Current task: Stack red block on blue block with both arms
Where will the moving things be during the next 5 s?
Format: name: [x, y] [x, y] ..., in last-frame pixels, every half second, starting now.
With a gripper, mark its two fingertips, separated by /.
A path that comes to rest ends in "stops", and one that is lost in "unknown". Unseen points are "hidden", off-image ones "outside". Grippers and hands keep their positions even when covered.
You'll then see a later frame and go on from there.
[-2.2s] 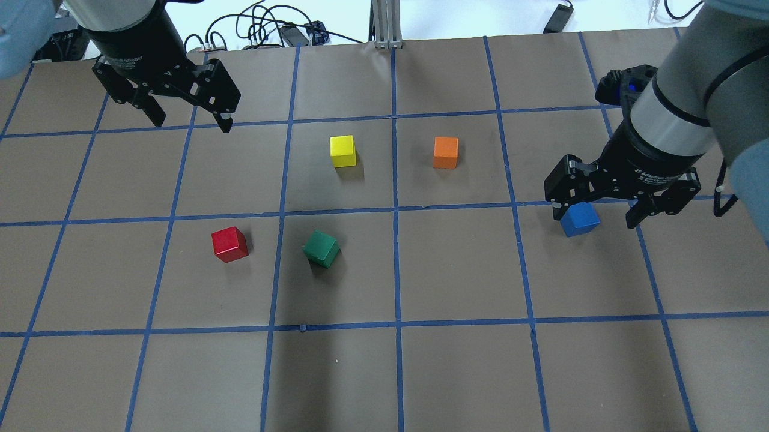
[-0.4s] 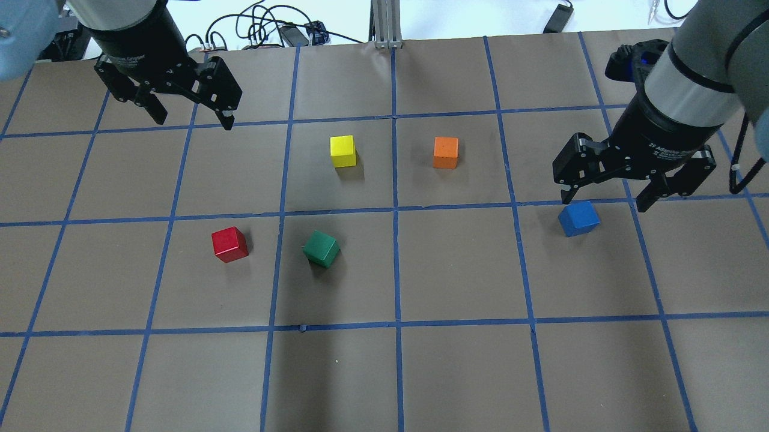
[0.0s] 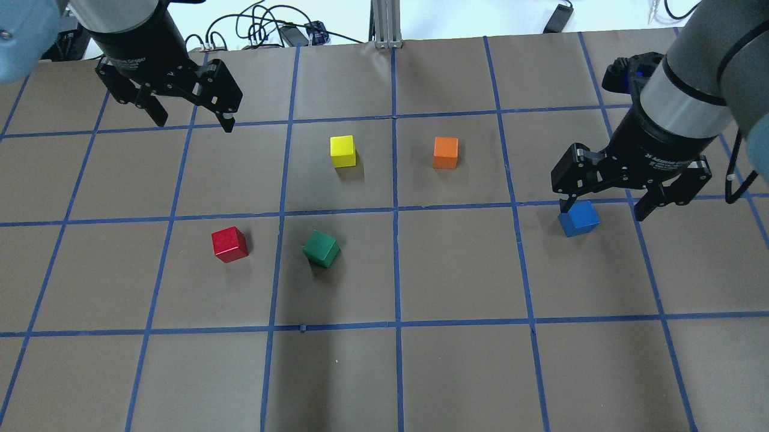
red block: [229, 245] [229, 245] [229, 245] [229, 245] [230, 238] [232, 221] [288, 195] [367, 208] [387, 220] [394, 227] [394, 227]
robot's left gripper: [166, 122]/[228, 127] [164, 142]/[224, 145] [172, 184]/[223, 183] [192, 226]/[236, 228] [214, 244]/[253, 243] [222, 227]/[246, 226] [271, 181]/[296, 181] [356, 203]/[381, 202] [380, 224]/[405, 223] [367, 207]/[409, 205] [288, 147]/[336, 147]
robot's right gripper: [564, 207]/[632, 215] [580, 214]/[650, 218] [584, 215]/[655, 217] [585, 215]/[656, 218] [585, 215]/[656, 217] [585, 213]/[656, 216] [585, 213]/[656, 216] [586, 214]/[656, 217] [586, 214]/[656, 217] [587, 216]/[658, 218] [593, 216]/[666, 217]

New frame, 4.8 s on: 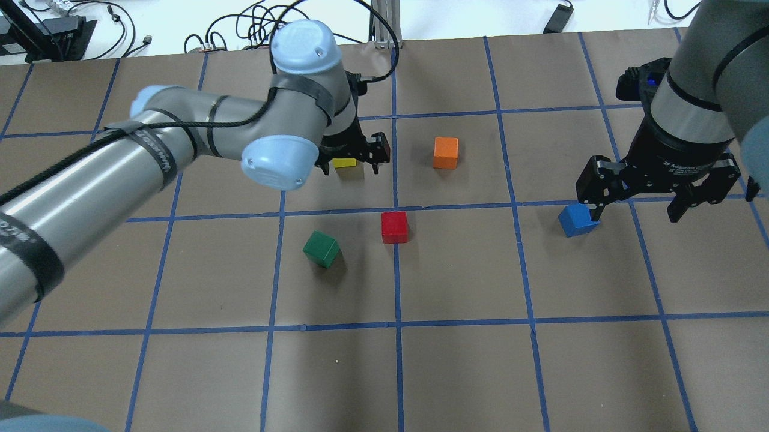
red block: [394, 227] [394, 227] [394, 227] [394, 227] [394, 227] [394, 227] [394, 227] [396, 228] [399, 225] [442, 192] [518, 180]
robot's left gripper: [328, 170]/[373, 169] [216, 121]/[270, 121] [163, 113]/[223, 114] [159, 124]/[219, 127] stops
robot's right gripper: [594, 215]/[666, 217] [588, 213]/[660, 215] [510, 177]/[570, 180] [432, 182]/[482, 180] [393, 198]/[437, 196] [379, 215]/[422, 211] [377, 228]/[419, 223] [380, 231]/[413, 227] [385, 228]/[410, 225] [425, 194]/[452, 194] [509, 177]/[538, 178]

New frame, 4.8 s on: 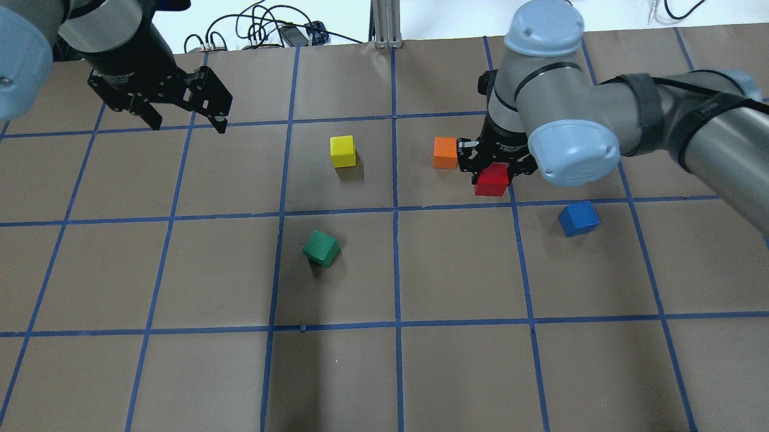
red block: [490, 179] [562, 183] [594, 183] [594, 185] [589, 196] stops
robot's right gripper: [477, 180]/[506, 181] [551, 179]/[581, 179] [581, 188]/[610, 188] [578, 182]/[605, 181] [573, 204]/[598, 201] [573, 206]/[599, 202] [573, 207]/[599, 203] [572, 206]/[613, 199] [581, 193]/[629, 186] [612, 165]/[673, 162] [567, 158]/[629, 161]

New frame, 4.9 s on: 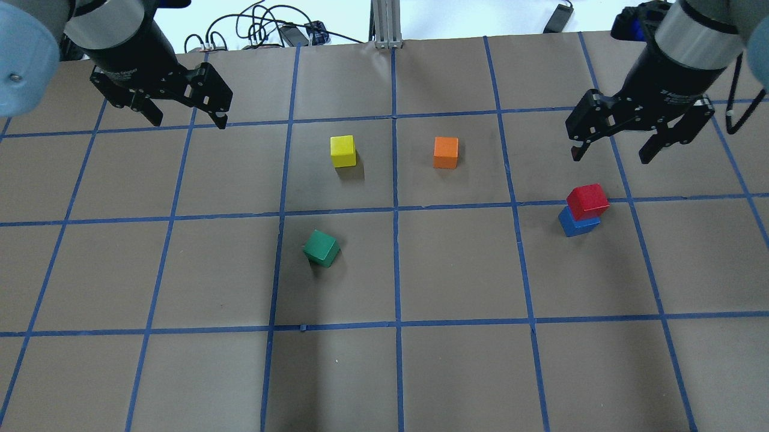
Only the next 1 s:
robot's right gripper: [575, 157]/[638, 160] [537, 163]/[600, 164] [548, 160]/[614, 161]

